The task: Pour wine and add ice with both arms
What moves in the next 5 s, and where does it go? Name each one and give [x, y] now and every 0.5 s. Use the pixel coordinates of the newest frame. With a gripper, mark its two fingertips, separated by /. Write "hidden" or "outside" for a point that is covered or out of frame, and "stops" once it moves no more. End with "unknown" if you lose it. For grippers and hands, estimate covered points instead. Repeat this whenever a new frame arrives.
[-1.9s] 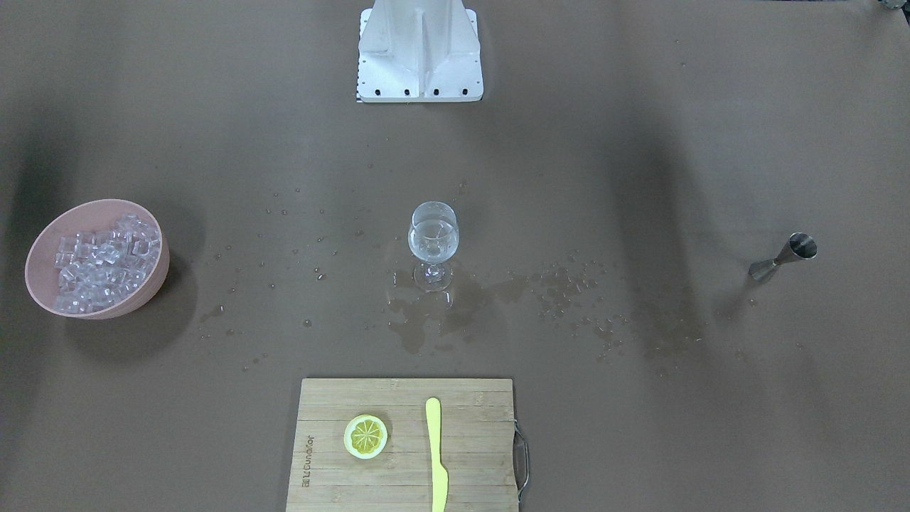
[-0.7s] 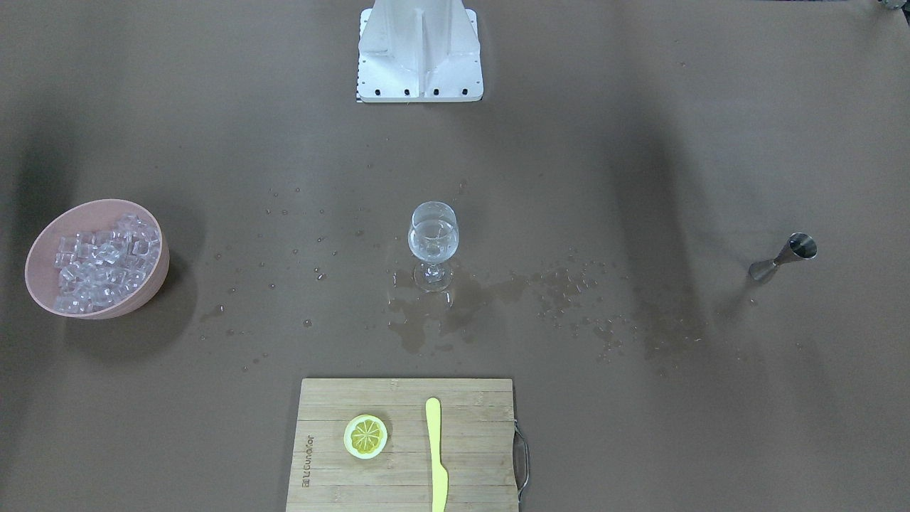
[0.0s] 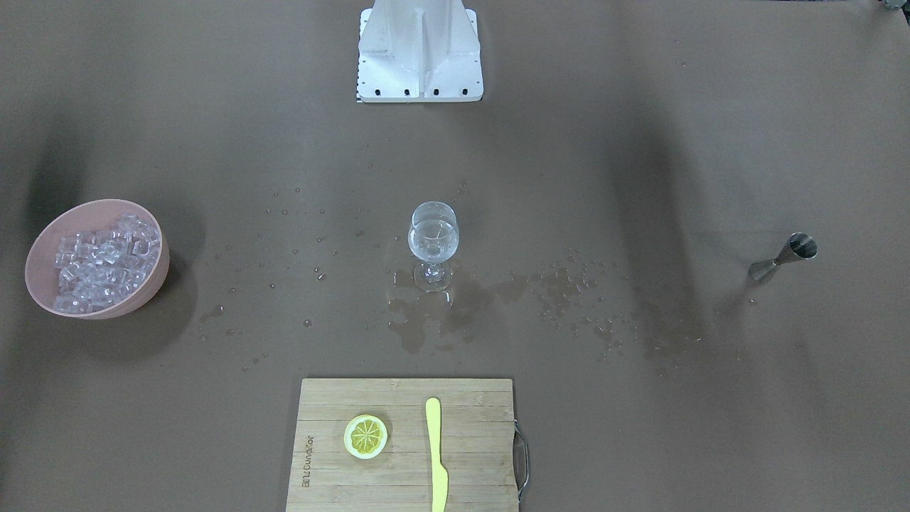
robot's left gripper: outside outside outside outside outside outside outside [907, 226]/[857, 209] [863, 245]/[812, 231] [843, 255]/[792, 242] [832, 262]/[782, 249]

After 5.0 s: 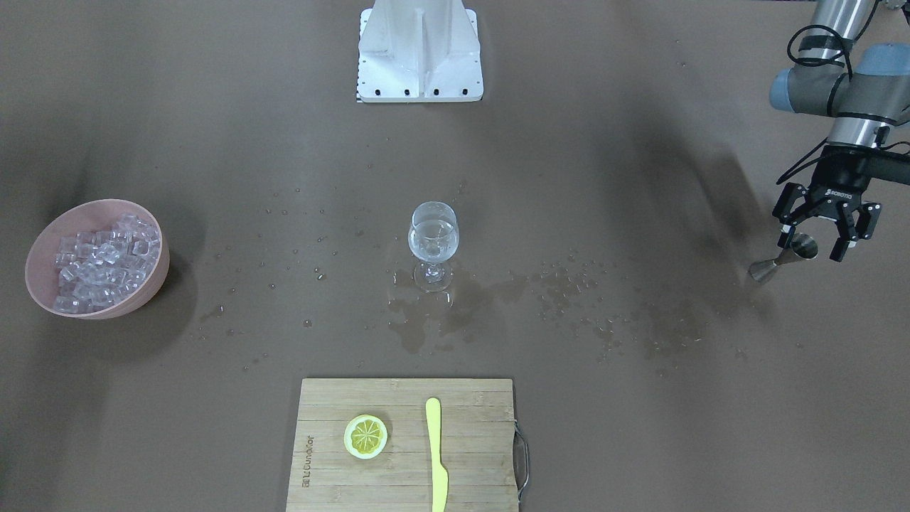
steel jigger: [782, 257] [782, 257] [782, 257] [781, 257] [778, 257] [774, 257] [730, 251] [635, 235] [539, 219] [494, 215] [479, 212]
robot's left gripper: [832, 262]/[782, 250] [823, 273]/[774, 261] [809, 278]/[760, 267] [803, 282]/[756, 271] [791, 284]/[763, 278] [778, 282]/[767, 279] [741, 289]/[730, 284] [650, 278]/[637, 273] [535, 251]/[522, 247] [495, 245]/[483, 242] [489, 238]/[479, 237]

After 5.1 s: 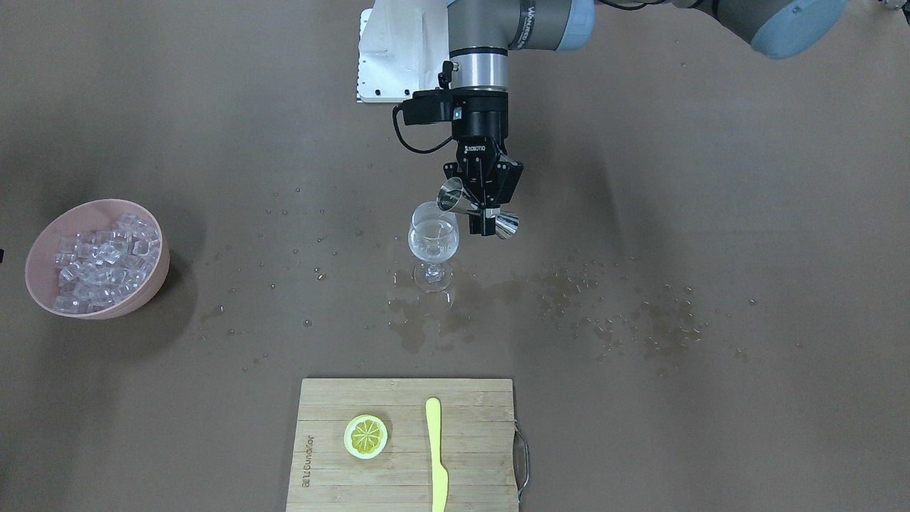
steel jigger: [476, 210] [478, 211] [480, 211] [485, 208] [493, 203] [498, 203] [504, 203] [574, 223] [688, 256] [764, 272] [792, 275]
robot's left gripper: [486, 236]/[476, 234] [486, 234]/[478, 233] [491, 235]/[485, 234] [494, 230]/[491, 228] [506, 225]/[505, 224] [516, 220]/[516, 219] [505, 222]/[501, 222] [581, 254]/[569, 254] [694, 287]/[678, 285] [768, 300]/[755, 297] [795, 297]/[783, 295]
robot's right gripper: outside outside outside [0, 260]/outside [0, 261]/outside [1, 261]/outside [1, 261]/outside [2, 261]/outside [2, 261]/outside [16, 254]/outside [28, 249]/outside

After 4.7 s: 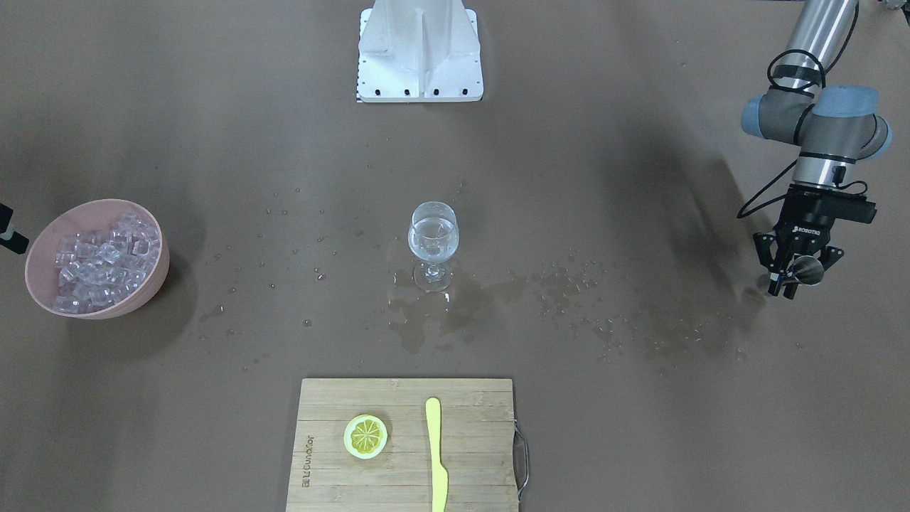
robot's left gripper: [784, 300]/[772, 297] [797, 296]/[785, 294] [810, 295]/[775, 288] [828, 276]/[777, 264] [867, 256]/[817, 242] outside outside outside stops
robot's right gripper: [23, 250]/outside [30, 249]/outside [33, 250]/outside [35, 249]/outside [41, 249]/outside [61, 252]/outside [93, 248]/[31, 262] [120, 241]/[61, 255] [131, 244]/[74, 257] [127, 250]/[83, 260] [121, 254]/[93, 260]

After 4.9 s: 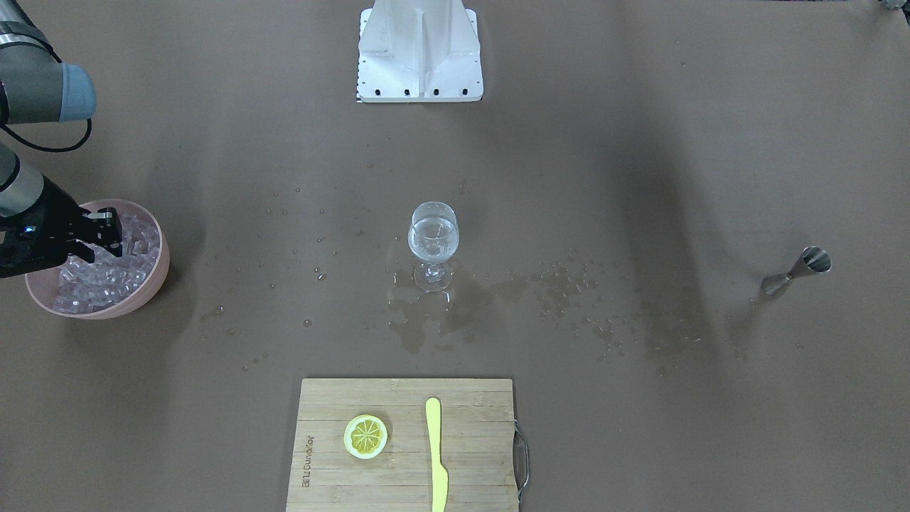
clear ice cube: [107, 256] [122, 253] [171, 241] [289, 215] [404, 203] [416, 216] [429, 229] [434, 235] stops
robot's right gripper: [121, 254]/[92, 260] [125, 254]/[105, 258] [173, 245]/[152, 250] [306, 216]/[284, 218] [422, 209]/[400, 210] [452, 216]/[430, 217] [465, 218]/[412, 219] [390, 216]/[330, 219] [201, 233]/[138, 242] [36, 227]/outside outside

